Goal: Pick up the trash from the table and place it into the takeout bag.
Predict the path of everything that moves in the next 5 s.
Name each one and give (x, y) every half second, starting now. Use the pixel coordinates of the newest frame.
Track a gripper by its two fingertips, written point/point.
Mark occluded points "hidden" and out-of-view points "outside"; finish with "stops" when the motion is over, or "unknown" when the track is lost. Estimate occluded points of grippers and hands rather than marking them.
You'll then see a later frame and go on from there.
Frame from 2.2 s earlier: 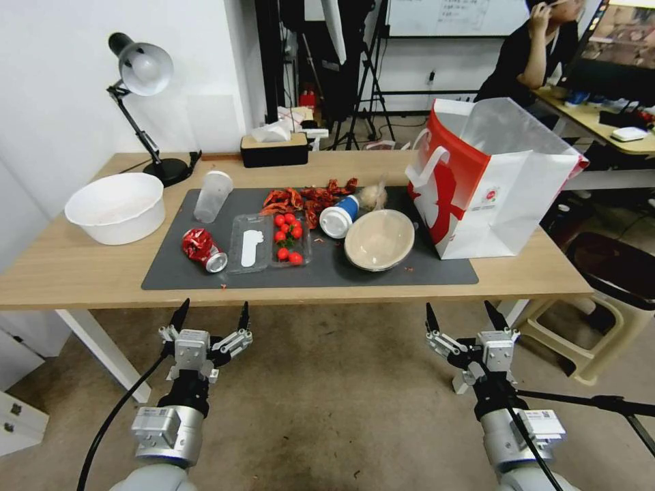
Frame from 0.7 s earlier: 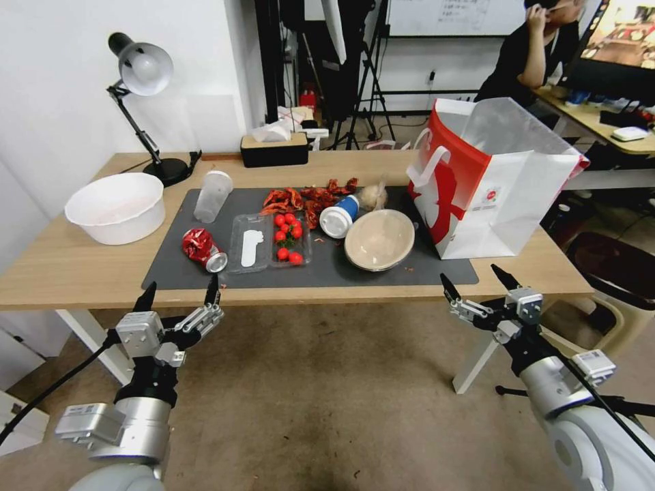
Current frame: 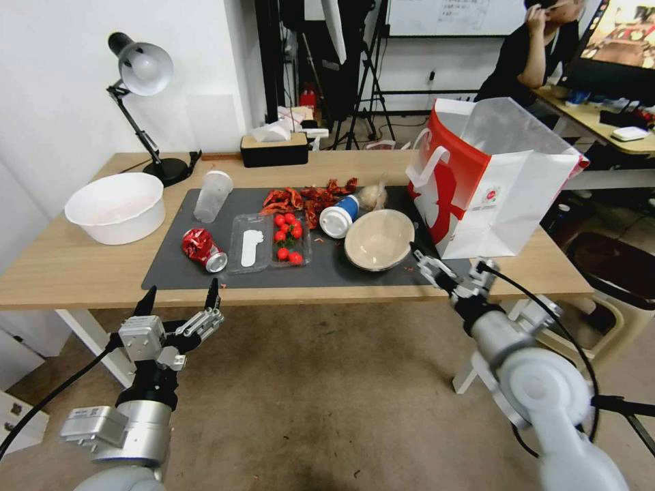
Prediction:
beige bowl: (380, 240) (379, 240) (377, 239) (374, 236) (397, 201) (471, 105) (526, 79) hidden hidden hidden hidden
blue paper cup with white lid: (340, 217) (340, 217) (339, 216) (342, 216) (352, 220) (366, 222) stops
robot's right gripper: (439, 262)/(413, 244) (407, 263)/(382, 239) (389, 263)/(375, 248) (388, 262)/(385, 259) (403, 248)/(403, 248) (496, 128)/(496, 128) (555, 103)/(552, 103) (559, 113)/(528, 112) (548, 115)/(494, 114) (511, 178)/(458, 186) (473, 279)/(425, 287)

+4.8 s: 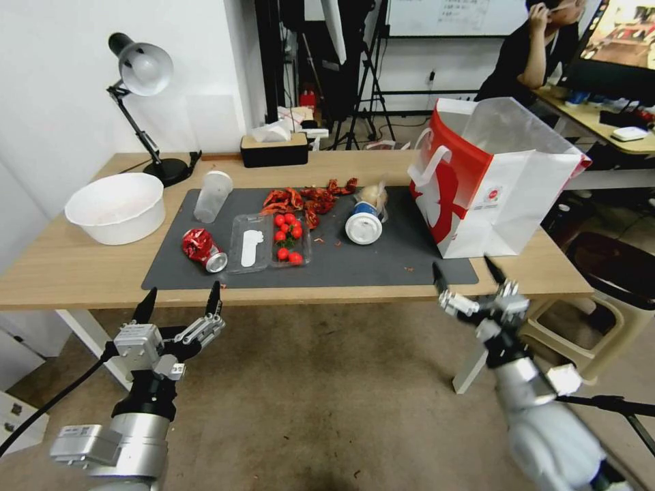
blue paper cup with white lid: (364, 222) (364, 222) (364, 222) (364, 222) (364, 222) (364, 222) (365, 222) (366, 222) (367, 222) (397, 184) (445, 120)
robot's left gripper: (159, 290)/(218, 284) (160, 296)/(218, 290) (164, 300)/(220, 295) (164, 302)/(220, 297) (164, 300)/(221, 295) (165, 303)/(221, 298) stops
robot's right gripper: (484, 254)/(435, 263) (462, 297)/(415, 305) (456, 294)/(410, 302) (430, 261)/(382, 265) (400, 225)/(354, 226) (388, 206)/(345, 205) (390, 205)/(349, 202) (385, 216)/(345, 212) (386, 228)/(347, 222) (385, 222)/(359, 217) (390, 184)/(361, 184)

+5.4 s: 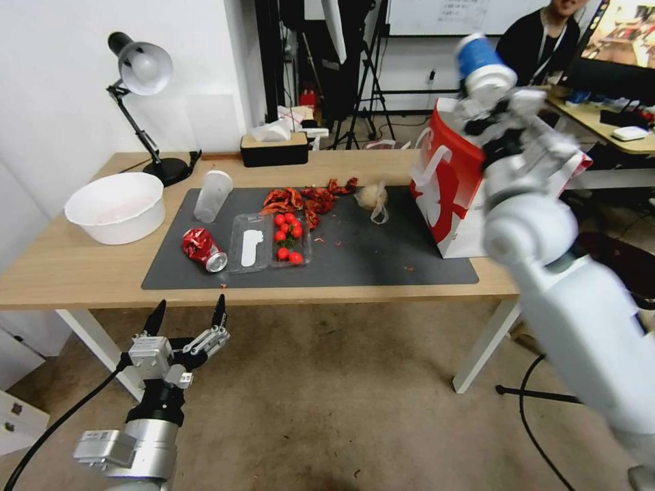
blue paper cup with white lid: (484, 69) (517, 88) hidden hidden hidden hidden hidden hidden hidden hidden hidden
robot's left gripper: (167, 305)/(222, 299) (172, 299)/(229, 297) (171, 301)/(227, 298) (172, 300)/(229, 298) (172, 302)/(228, 299) (175, 306)/(231, 304) stops
robot's right gripper: (451, 115)/(416, 114) (547, 100)/(503, 89) (545, 114)/(492, 102) (519, 100)/(465, 96) (472, 174)/(420, 186) (468, 234)/(421, 246) (460, 289)/(416, 297) (454, 278)/(410, 286) (420, 230)/(377, 238) (391, 189)/(348, 195) (389, 174)/(347, 178)

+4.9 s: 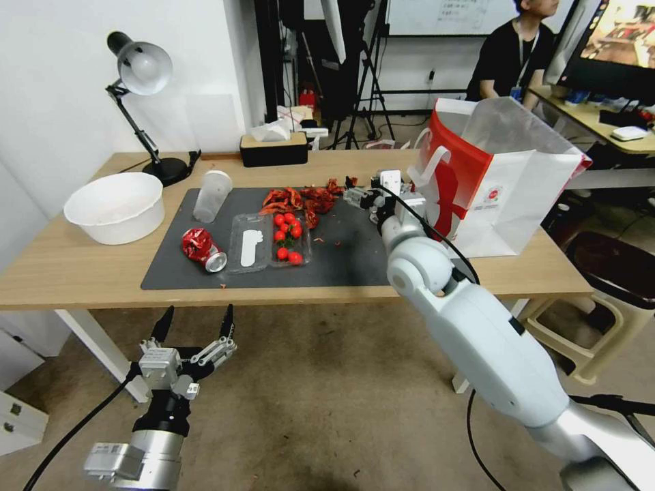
small plastic bag of beige food: (372, 199) (372, 199) (372, 199) (372, 199) (372, 199) (372, 199) (372, 199) (372, 199) (372, 197) (378, 190) (391, 173)
robot's right gripper: (390, 173)/(347, 177) (384, 174)/(344, 179) (392, 178)/(353, 182) (393, 184)/(356, 187) (391, 184)/(355, 187) (393, 182)/(357, 185) (390, 185)/(356, 188) (388, 191)/(355, 193) (380, 195)/(356, 196) (374, 193)/(368, 194) (377, 190)/(374, 190)

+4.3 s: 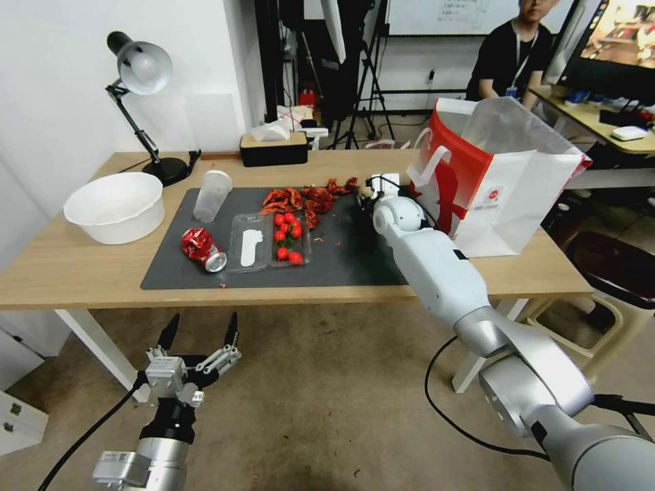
small plastic bag of beige food: (372, 196) (386, 179) (399, 162) (412, 145) (476, 96) (494, 99) hidden hidden hidden hidden hidden
robot's left gripper: (181, 316)/(236, 315) (180, 313)/(235, 312) (177, 311)/(233, 310) (173, 304)/(230, 304) (180, 311)/(236, 311) (183, 311)/(239, 312) (186, 312)/(242, 314) (184, 309)/(240, 311) (184, 310)/(240, 312) (187, 312)/(243, 314) (188, 314)/(242, 316)
robot's right gripper: (375, 195)/(363, 196) (377, 191)/(374, 191) (378, 195)/(375, 196) (414, 148)/(411, 149) (495, 71)/(491, 72) (516, 93)/(491, 94) (539, 94)/(484, 96) (530, 91)/(472, 95) (501, 136)/(445, 143) (494, 220)/(445, 224) (481, 284)/(436, 285)

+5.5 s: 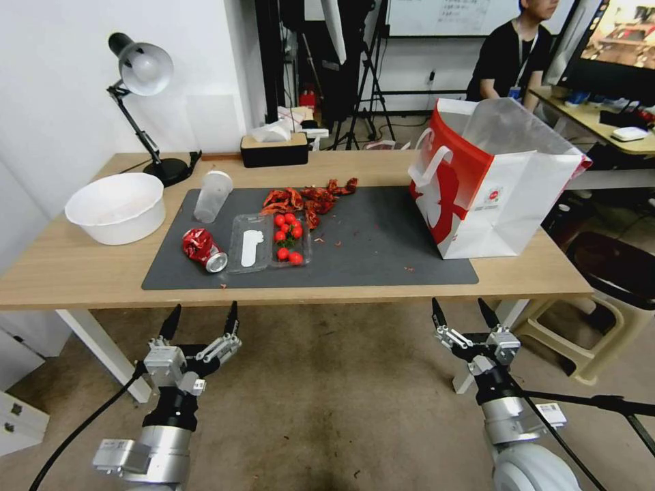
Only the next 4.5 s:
crushed red can: (204, 250) (204, 250) (204, 250) (204, 250) (204, 250) (204, 250) (203, 250) (197, 247) (205, 225) (234, 169)
robot's left gripper: (183, 307)/(236, 305) (165, 291)/(214, 279) (153, 279)/(200, 265) (186, 270)/(225, 253) (196, 266)/(232, 247) (197, 266)/(232, 247) (200, 269)/(227, 252) (199, 268)/(218, 257) (203, 249)/(224, 242) (221, 187)/(240, 190)
robot's right gripper: (479, 300)/(434, 300) (461, 295)/(418, 299) (456, 296)/(413, 302) stops

